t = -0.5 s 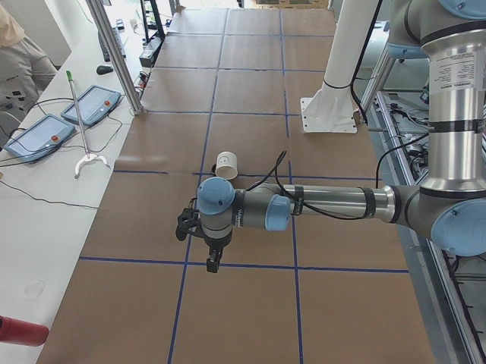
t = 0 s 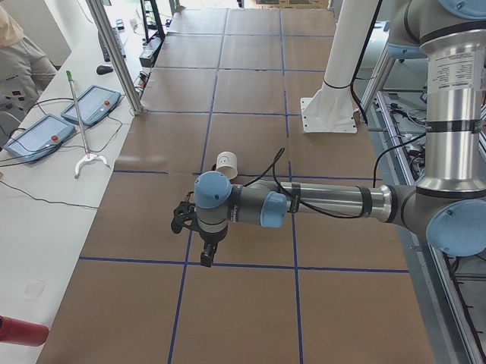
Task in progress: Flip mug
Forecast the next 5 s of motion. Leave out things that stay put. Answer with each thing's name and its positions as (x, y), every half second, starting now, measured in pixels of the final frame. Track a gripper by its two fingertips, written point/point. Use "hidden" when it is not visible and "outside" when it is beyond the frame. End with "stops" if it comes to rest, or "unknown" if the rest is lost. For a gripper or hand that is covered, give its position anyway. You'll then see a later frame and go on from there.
cream mug with black handle: (226, 165) hidden hidden (226, 165) (225, 164) (225, 163) (225, 161) (222, 154) (220, 145) (218, 135) (220, 125)
black robot gripper: (206, 266)/(207, 259) (207, 241)/(209, 234) (208, 217)/(210, 210) (215, 202)/(216, 195) (220, 189)/(221, 182) (223, 177)/(223, 171) (225, 166)/(225, 161) (223, 157)/(223, 153) (221, 149)/(221, 144) (219, 138)/(219, 133) (221, 125)/(221, 121)

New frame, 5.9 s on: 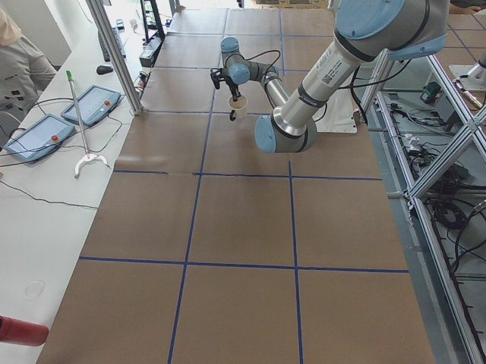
black robot gripper: (235, 101)/(236, 98) (239, 102)/(240, 99) (241, 109)/(241, 105) (228, 154)/(229, 149) (214, 200)/(216, 193) (204, 240)/(206, 232) (208, 254)/(210, 246) (213, 268)/(214, 260) (215, 275)/(216, 267) stops

